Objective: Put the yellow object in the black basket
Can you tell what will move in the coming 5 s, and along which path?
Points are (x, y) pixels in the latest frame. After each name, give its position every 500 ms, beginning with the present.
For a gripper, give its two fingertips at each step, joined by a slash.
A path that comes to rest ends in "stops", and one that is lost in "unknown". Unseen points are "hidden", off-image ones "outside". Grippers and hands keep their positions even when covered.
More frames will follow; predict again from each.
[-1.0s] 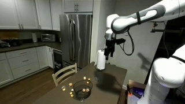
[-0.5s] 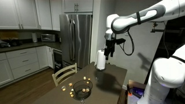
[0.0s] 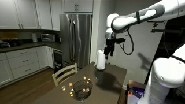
gripper: (111, 56)/(107, 59) (108, 51)/(103, 53) (100, 56)/(96, 58) (93, 61)/(89, 64) (91, 61)/(87, 64) (90, 61)/(87, 64) (90, 67)/(87, 69) (89, 72)/(86, 75) (87, 76)/(84, 78) (85, 77)/(83, 80) (83, 73)/(81, 75)

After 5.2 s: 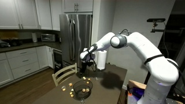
gripper: (84, 73)/(81, 75) (85, 73)/(82, 76) (85, 74)/(83, 77) (86, 75)/(83, 77) (85, 76)/(83, 78) (86, 76)/(83, 79) (85, 79)/(84, 80) (85, 79)/(84, 80) (85, 78)/(84, 79) (84, 76)/(83, 77) (84, 77)/(84, 78)

